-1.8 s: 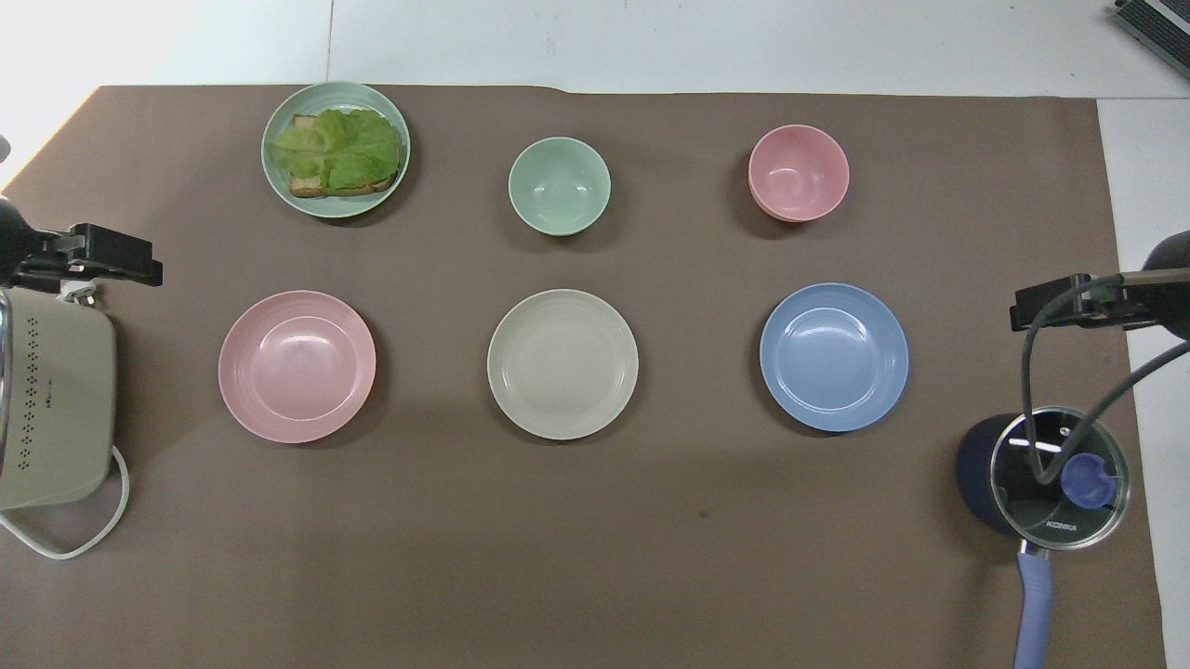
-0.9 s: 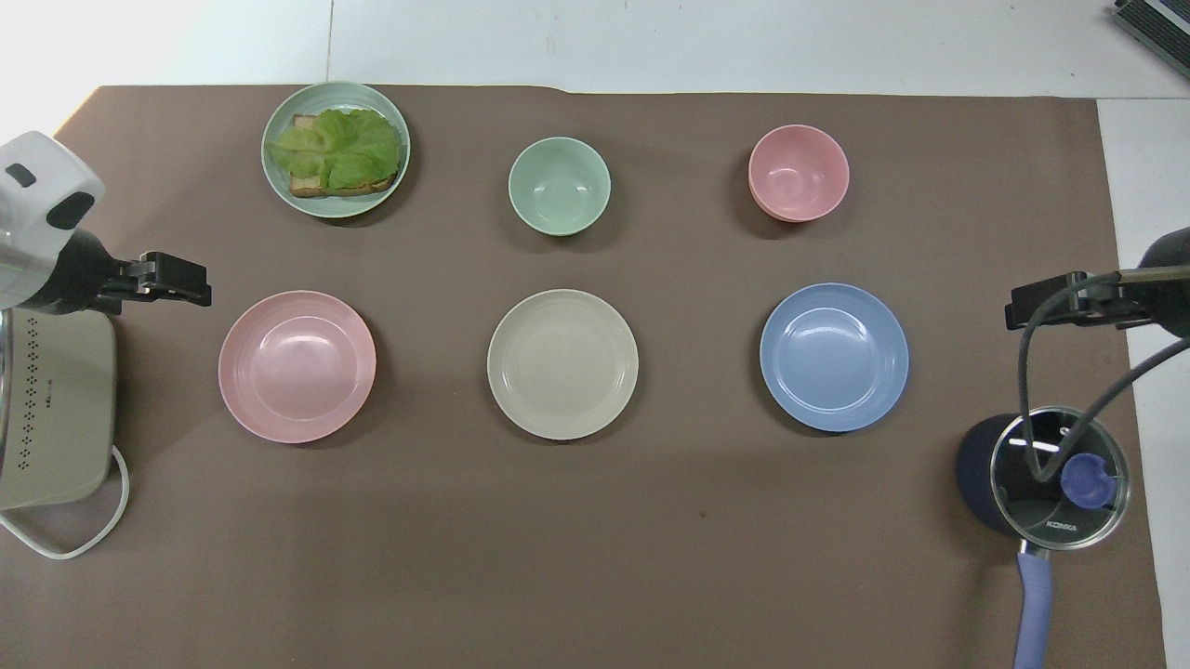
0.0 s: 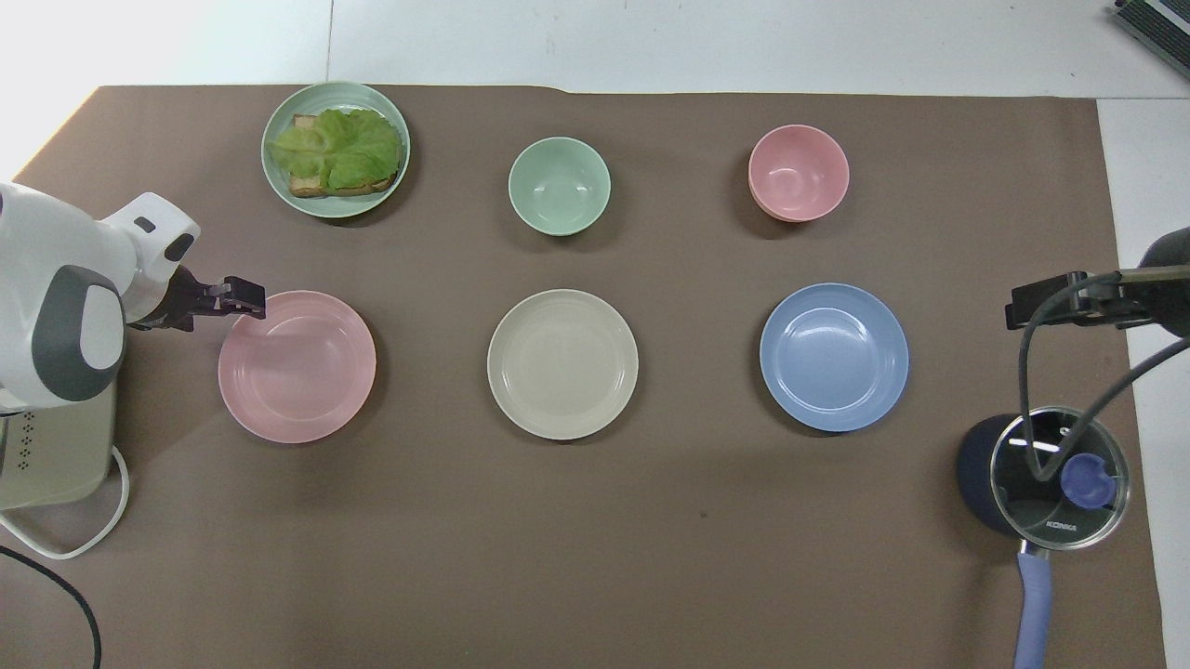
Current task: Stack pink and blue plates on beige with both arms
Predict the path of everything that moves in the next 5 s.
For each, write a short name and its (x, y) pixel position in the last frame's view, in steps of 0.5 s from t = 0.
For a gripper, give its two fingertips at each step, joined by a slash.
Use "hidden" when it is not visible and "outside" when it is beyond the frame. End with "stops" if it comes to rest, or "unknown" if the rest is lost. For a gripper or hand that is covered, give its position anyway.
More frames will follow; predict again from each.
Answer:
pink plate: (297, 366) (298, 366) (299, 364) (307, 356) (348, 352) (493, 358) (560, 368) stops
robot's left gripper: (257, 309)/(190, 321) (267, 348)/(203, 361) (248, 354)/(228, 358) (239, 358)/(231, 359) (264, 352)/(259, 352) (421, 359)/(416, 360) (497, 378)/(490, 379) (503, 349)/(443, 361) (332, 264)/(257, 281) (205, 231)/(110, 234) (176, 236)/(72, 237)
robot's right gripper: (1117, 316)/(1014, 317) (1117, 316)/(1015, 317) (1117, 316)/(1014, 317) (1117, 317)/(1014, 317) (1117, 317)/(1014, 317) (1117, 318)/(1014, 318) (1119, 318)/(1016, 318) (1120, 319)/(1018, 318) (1120, 318)/(1018, 318) (1100, 289)/(1001, 288) (1024, 268)/(944, 267)

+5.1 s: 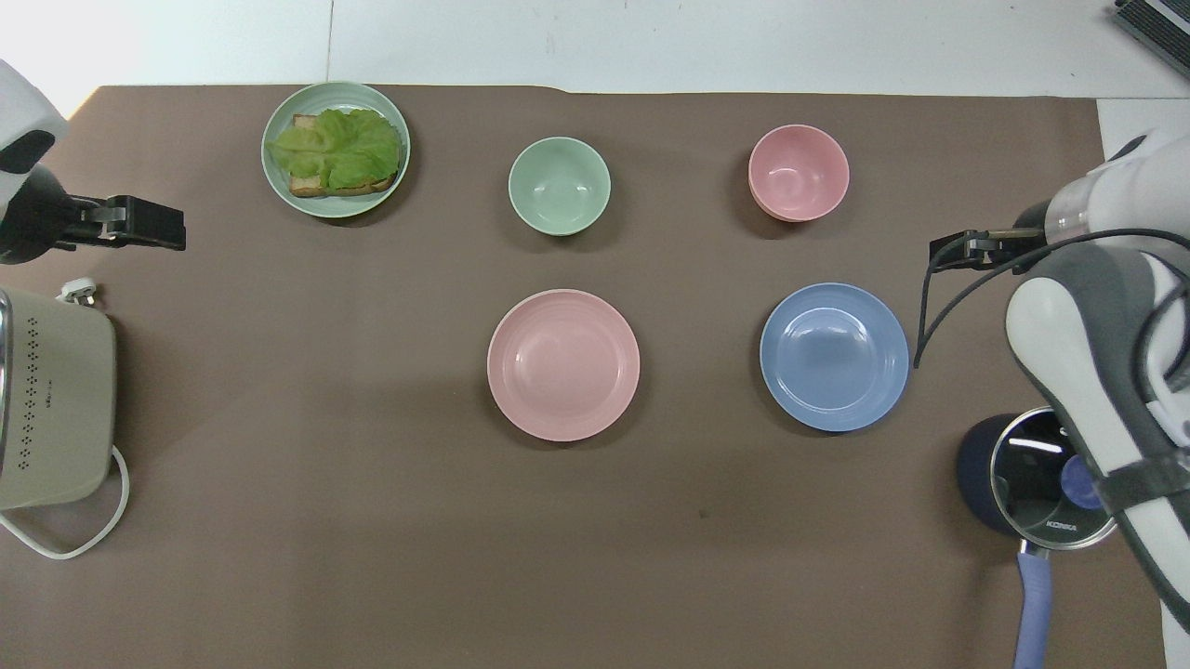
blue plate: (835, 357) (835, 357) (835, 357) (822, 344) (808, 324) (755, 300) (656, 298) (590, 326) (569, 339) (562, 355) (565, 362)
robot's left gripper: (173, 236)/(69, 237) (157, 236)/(53, 239) (158, 236)/(54, 239) (161, 238)/(57, 241) (228, 247)/(126, 241) (222, 260)/(120, 255) (168, 258)/(64, 260) (143, 256)/(38, 262) stops
robot's right gripper: (1013, 265)/(936, 264) (948, 295)/(883, 299) (912, 318)/(870, 323) (890, 332)/(888, 332) (874, 320)/(872, 320) (846, 296)/(843, 296) (742, 298)/(739, 297) (669, 332)/(666, 332) (652, 340)/(649, 340) (639, 355)/(637, 355) (661, 355)/(625, 353)

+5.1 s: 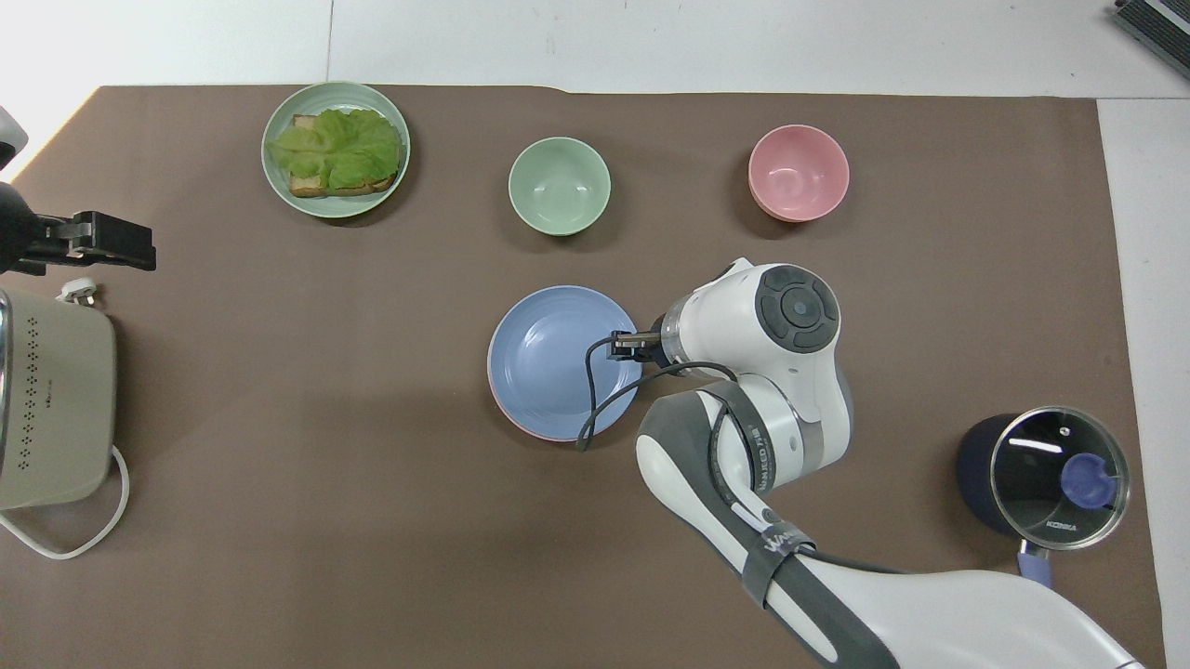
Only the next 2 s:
robot's right gripper: (664, 354)/(623, 352) (720, 317)/(653, 312) (920, 286)/(840, 269) (1098, 288)/(1000, 269) (1115, 287)/(1011, 278)

